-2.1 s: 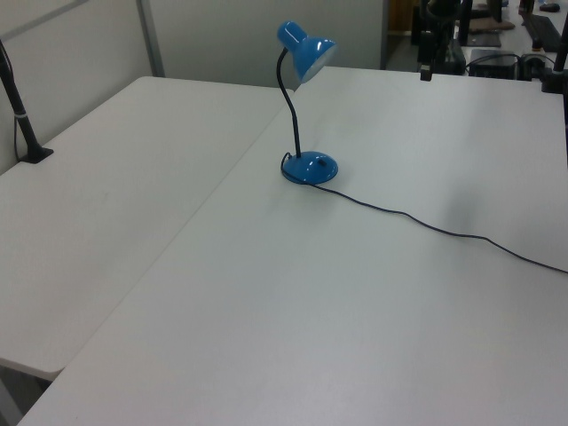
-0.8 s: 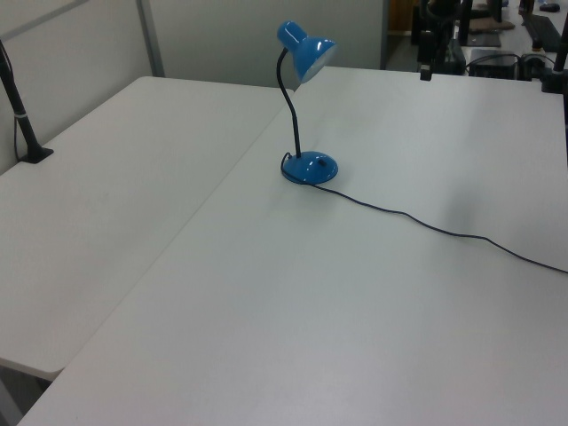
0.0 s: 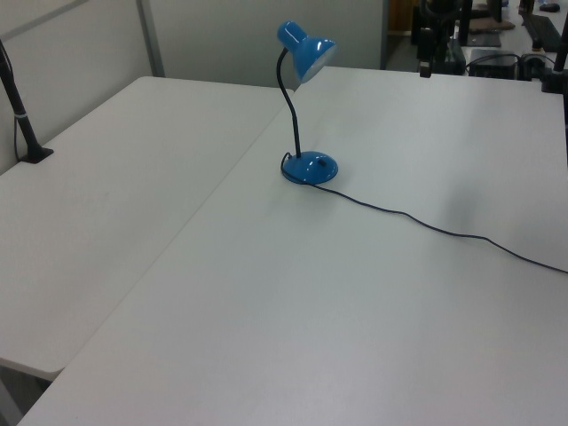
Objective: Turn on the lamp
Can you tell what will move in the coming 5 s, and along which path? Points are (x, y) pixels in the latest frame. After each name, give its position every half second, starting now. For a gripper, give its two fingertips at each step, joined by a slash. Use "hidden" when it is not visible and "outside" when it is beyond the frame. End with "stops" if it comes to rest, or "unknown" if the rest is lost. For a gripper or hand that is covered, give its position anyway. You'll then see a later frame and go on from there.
gripper: (440, 61)/(427, 77) (436, 66)/(422, 82) (421, 80)/(419, 83) (370, 111)/(370, 111) (338, 132)/(338, 132) (323, 140)/(322, 140) (320, 144)/(319, 145) (319, 149)/(319, 149) (320, 153)/(320, 153) (322, 154)/(321, 154) (322, 161)/(322, 161)

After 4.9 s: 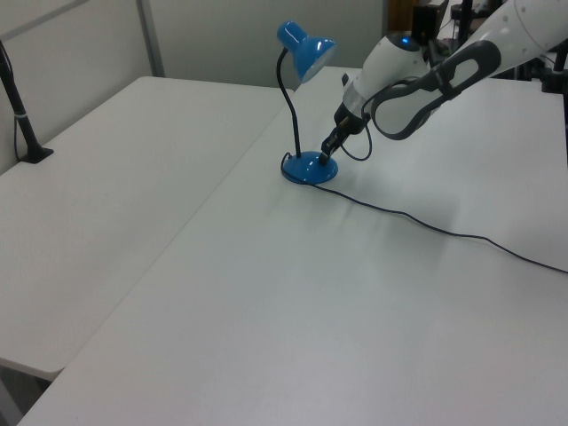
gripper: (322, 160)/(322, 160) (316, 158)/(316, 158) (315, 159)/(315, 159) (312, 154)/(312, 154) (314, 157)/(314, 157) (316, 159)/(316, 159) (316, 159)/(316, 159) (316, 159)/(315, 159) (316, 159)/(315, 159) (315, 158)/(314, 158) (317, 152)/(317, 152)

